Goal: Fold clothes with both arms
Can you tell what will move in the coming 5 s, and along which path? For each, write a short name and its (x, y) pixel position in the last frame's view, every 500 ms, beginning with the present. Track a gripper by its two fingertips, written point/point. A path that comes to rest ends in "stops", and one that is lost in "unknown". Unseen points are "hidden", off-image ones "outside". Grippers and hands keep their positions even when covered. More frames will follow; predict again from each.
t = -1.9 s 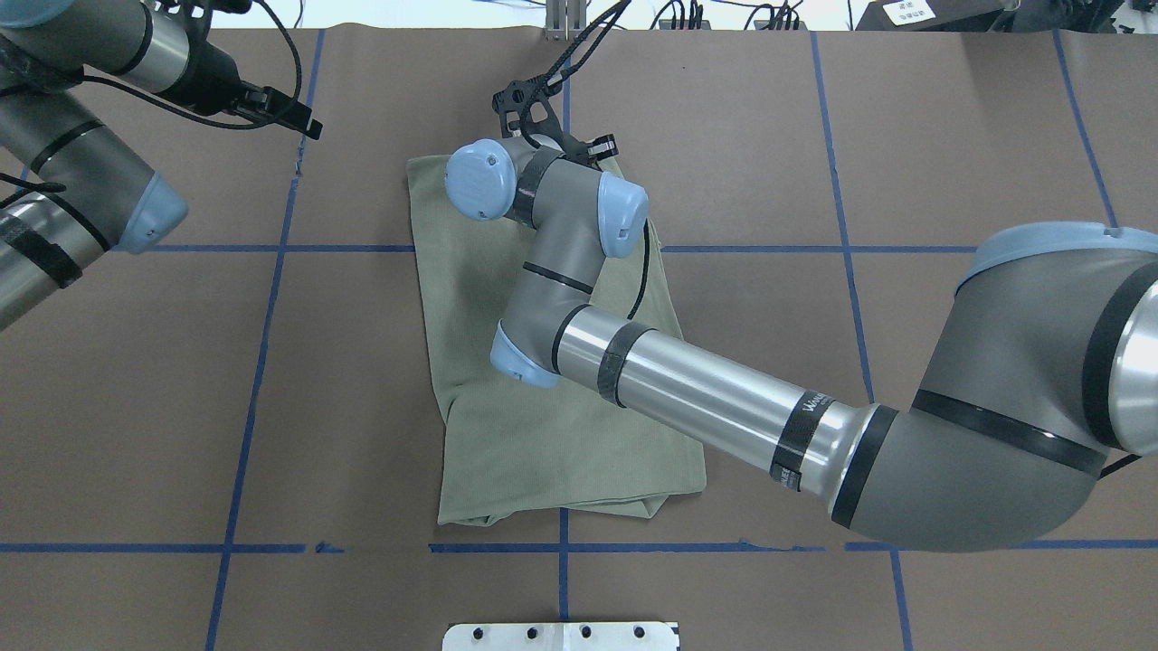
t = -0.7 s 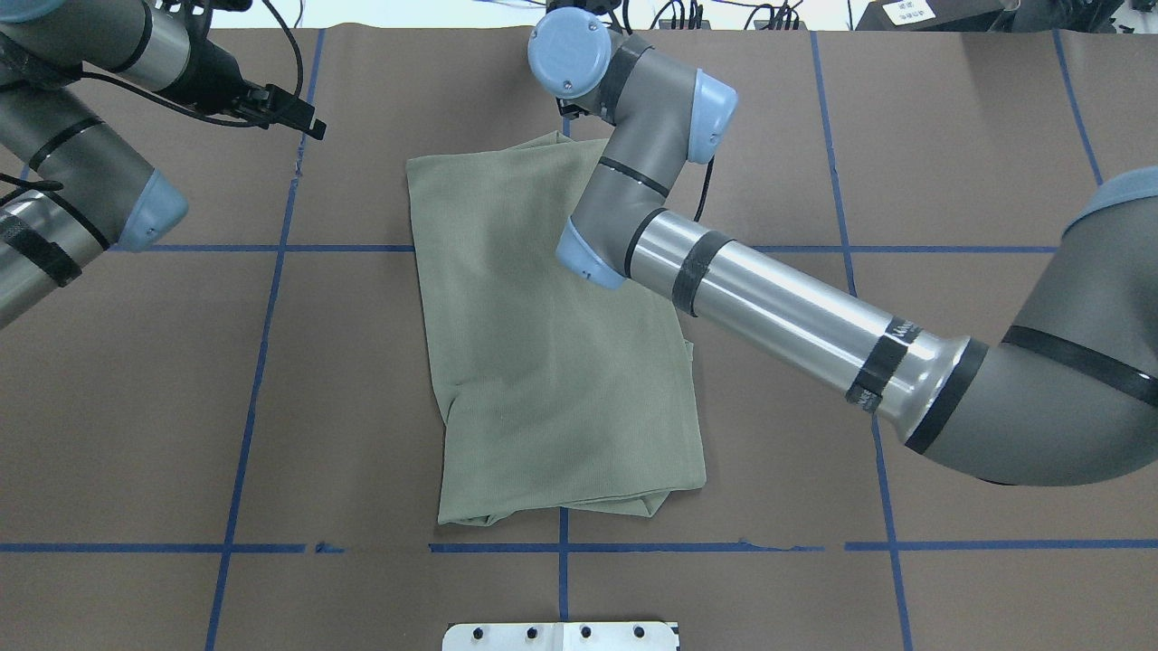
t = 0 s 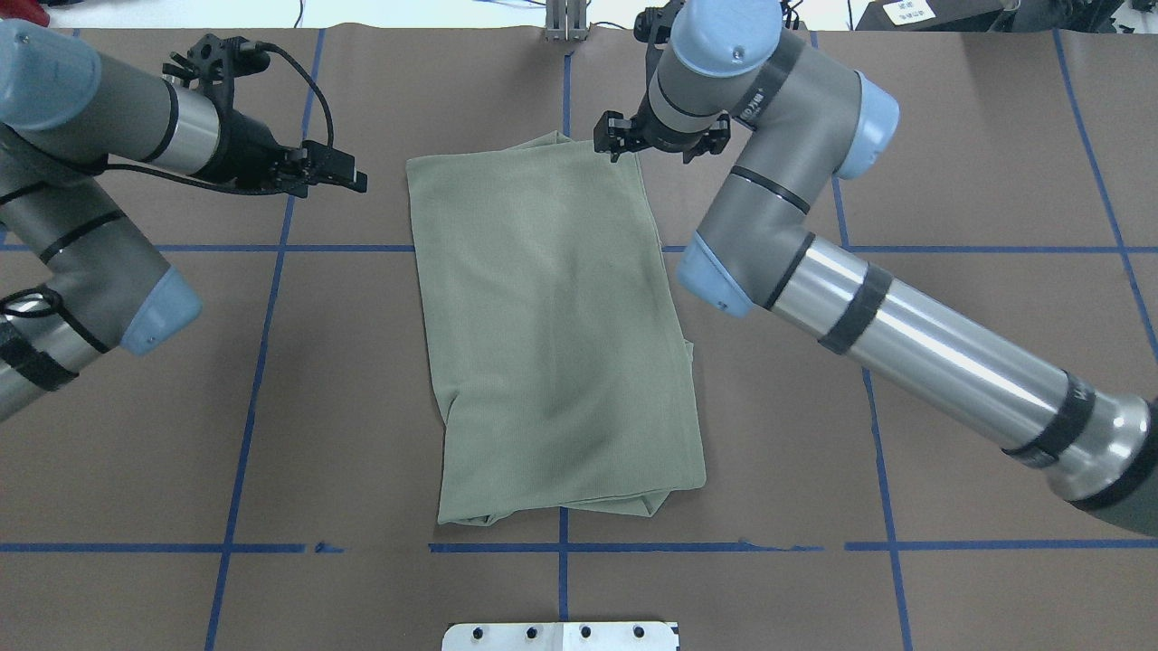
robot's left gripper: (312, 192)/(366, 188) (348, 306)/(404, 292) (391, 418)/(445, 391) (420, 495)/(471, 463) (427, 515)/(479, 483) (434, 524)/(485, 493) (449, 520)/(493, 494) (454, 516)/(491, 494) (474, 503)/(480, 499) (484, 499)/(486, 498) (488, 499)/(490, 497)
robot's right gripper: (617, 159)/(683, 160) (657, 267)/(723, 290) (660, 315)/(719, 347) (656, 329)/(712, 362) (653, 333)/(710, 365) (652, 334)/(709, 366) (653, 335)/(709, 367) (653, 335)/(709, 367) (658, 352)/(712, 390) (653, 408)/(706, 455) (619, 457)/(673, 503)

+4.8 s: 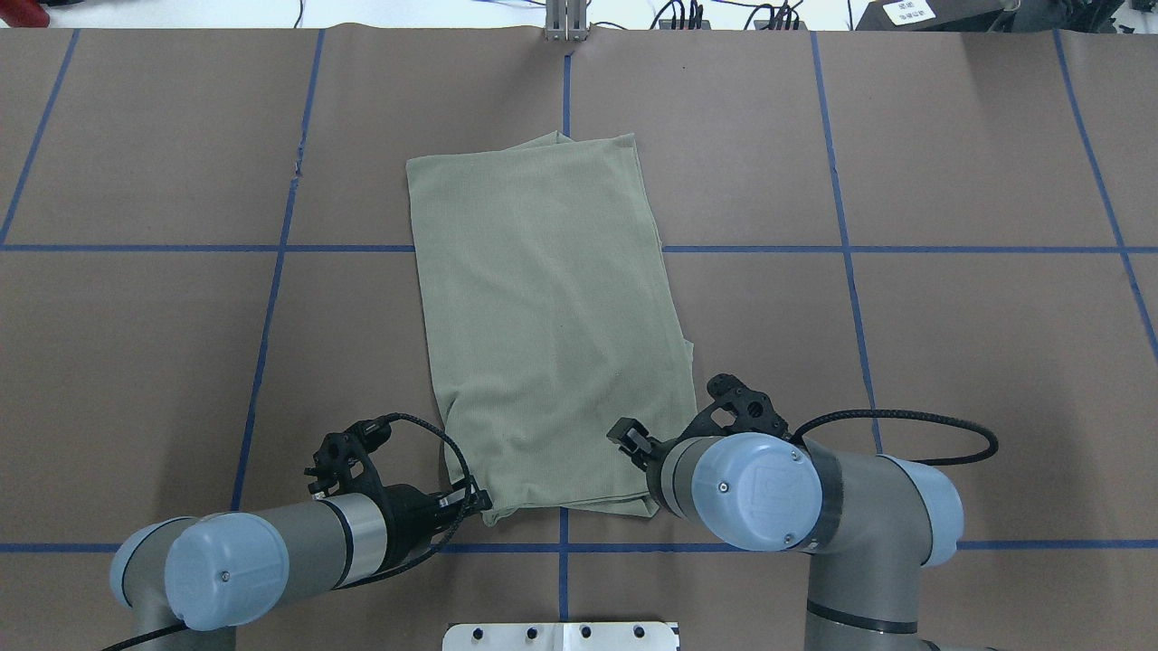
olive green garment: (552, 331) (552, 331) (552, 331) (552, 331) (552, 331) (550, 351) (547, 385) (544, 384) (543, 360) (543, 348) (543, 344)
robot's left gripper: (486, 499)/(488, 498) (489, 499)/(491, 497) (490, 499)/(492, 497) (489, 498)/(491, 497) (489, 498)/(491, 496) (493, 502)/(495, 501) (481, 534)/(484, 532) (481, 435)/(484, 434) (455, 297)/(458, 296) (431, 274)/(433, 273) (431, 274)/(435, 273)
robot's right gripper: (628, 445)/(681, 492) (615, 463)/(669, 508) (620, 464)/(668, 505) (621, 469)/(653, 497) (630, 482)/(636, 487) (633, 476)/(634, 477) (667, 485)/(668, 486) (627, 428)/(628, 429) (597, 302)/(598, 303) (588, 251)/(589, 251) (595, 246)/(597, 248)

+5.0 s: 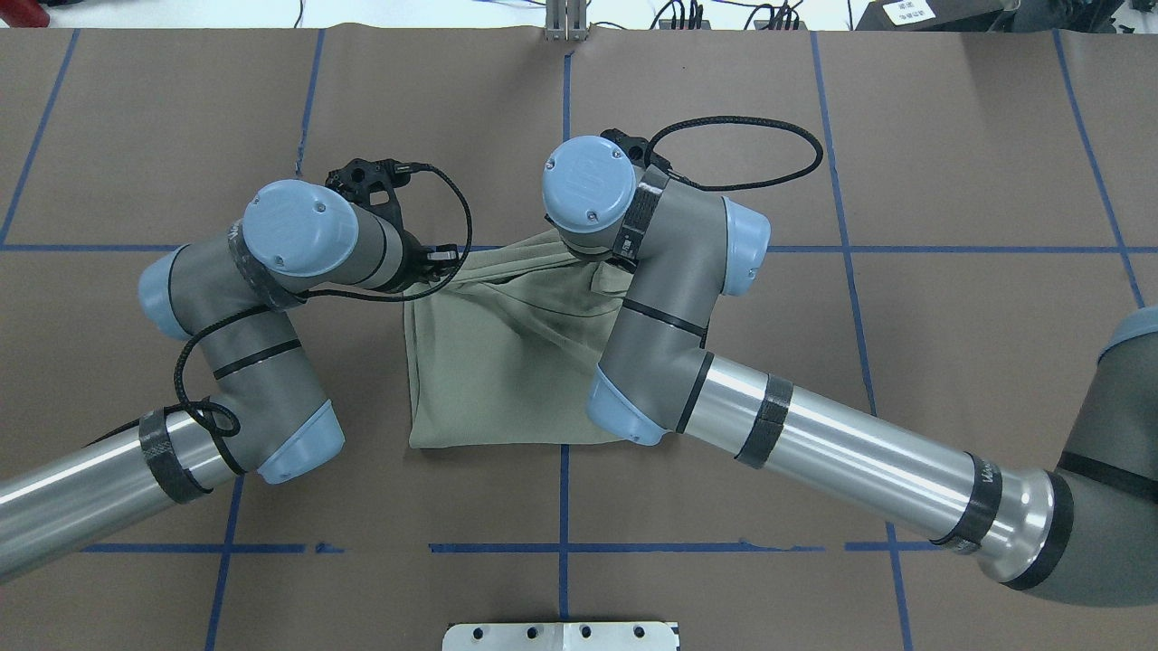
robot's left gripper: (432, 274)/(435, 274) (387, 239)/(435, 236) (359, 223)/(423, 222) (356, 225)/(419, 224) (356, 226)/(419, 225) (357, 225)/(420, 224) (357, 225)/(420, 224) (341, 202)/(405, 204) (203, 132)/(267, 152) outside/(22, 118) outside
robot's right gripper: (595, 247)/(596, 248) (574, 218)/(614, 236) (558, 260)/(617, 280) (577, 272)/(603, 280) (590, 272)/(591, 272) (610, 244)/(611, 244) (614, 238)/(621, 239) (615, 203)/(674, 207) (772, 123)/(847, 115) (1088, 117)/outside outside

